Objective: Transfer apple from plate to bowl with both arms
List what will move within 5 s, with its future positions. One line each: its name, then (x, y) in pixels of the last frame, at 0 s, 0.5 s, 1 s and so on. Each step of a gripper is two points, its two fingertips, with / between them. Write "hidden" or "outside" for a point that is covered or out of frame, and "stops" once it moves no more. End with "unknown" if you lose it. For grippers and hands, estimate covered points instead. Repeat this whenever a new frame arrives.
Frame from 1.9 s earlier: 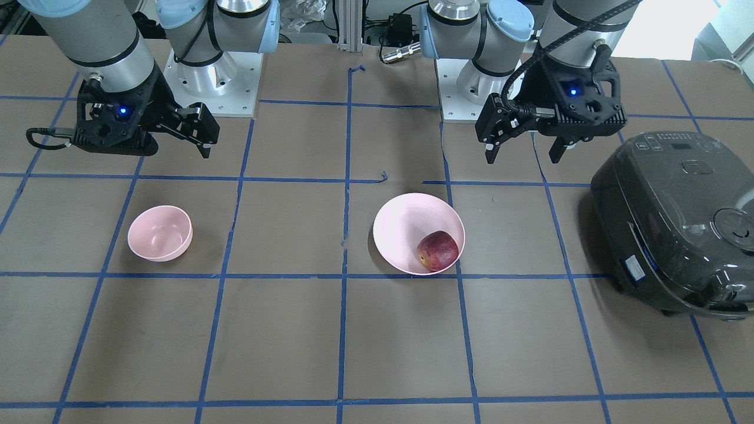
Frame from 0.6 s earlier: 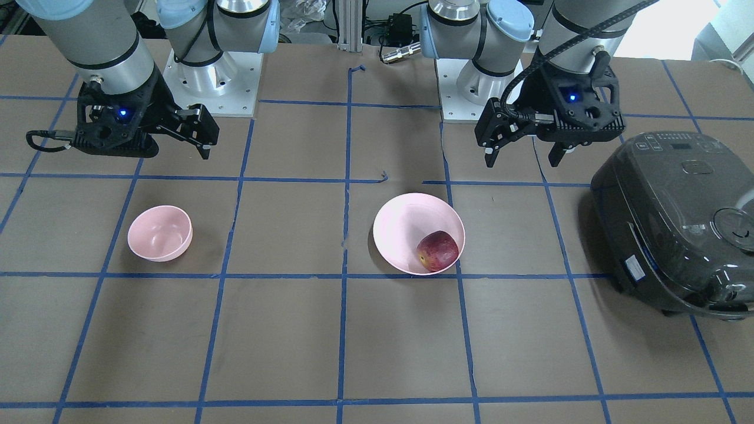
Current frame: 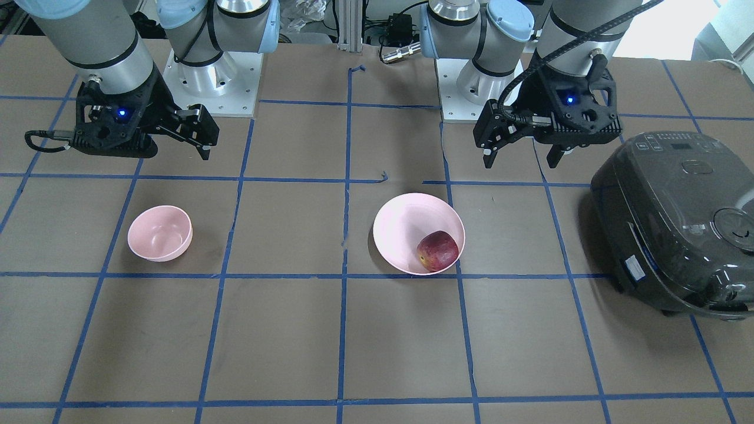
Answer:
small pink bowl: (160, 233) (160, 233) (160, 233) (160, 233) (160, 233) (160, 233) (160, 233) (168, 235) (179, 238) (201, 237) (237, 234)
robot's left gripper: (548, 166)/(490, 167) (547, 167)/(489, 168) (547, 167)/(489, 168) (534, 173)/(478, 177) (510, 193)/(457, 200) (483, 211)/(437, 225) (462, 231)/(422, 246) (455, 237)/(418, 252) (454, 240)/(417, 254) stops
robot's right gripper: (205, 155)/(148, 152) (205, 154)/(148, 151) (197, 163)/(138, 161) (147, 182)/(88, 186) (128, 215)/(74, 224) (150, 233)/(103, 242) (157, 236)/(115, 243) (146, 240)/(133, 242) (148, 244)/(146, 244) (210, 242)/(209, 242) (245, 238)/(243, 238)

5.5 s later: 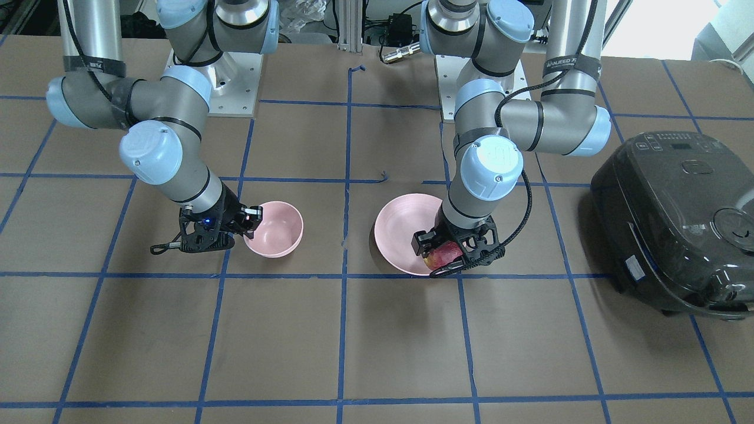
red apple: (443, 253) (416, 250) (386, 247) (309, 235) (269, 228) (268, 230) (272, 232) stops
robot's left gripper: (455, 244)/(425, 255) (452, 244)/(420, 256) (401, 234)/(367, 247) (325, 225)/(289, 235) (282, 218)/(245, 225) (285, 221)/(250, 228) (288, 223)/(254, 229) (292, 219)/(248, 225) (306, 217)/(258, 219) (383, 224)/(333, 219) (479, 189)/(423, 186)
robot's right gripper: (253, 233)/(248, 234) (254, 236)/(219, 240) (224, 230)/(175, 232) (183, 198)/(126, 197) (160, 181)/(98, 179) (157, 179)/(96, 176) (159, 179)/(97, 177) (159, 179)/(98, 177) (159, 175)/(97, 174) (192, 168)/(130, 168) (209, 167)/(148, 168)

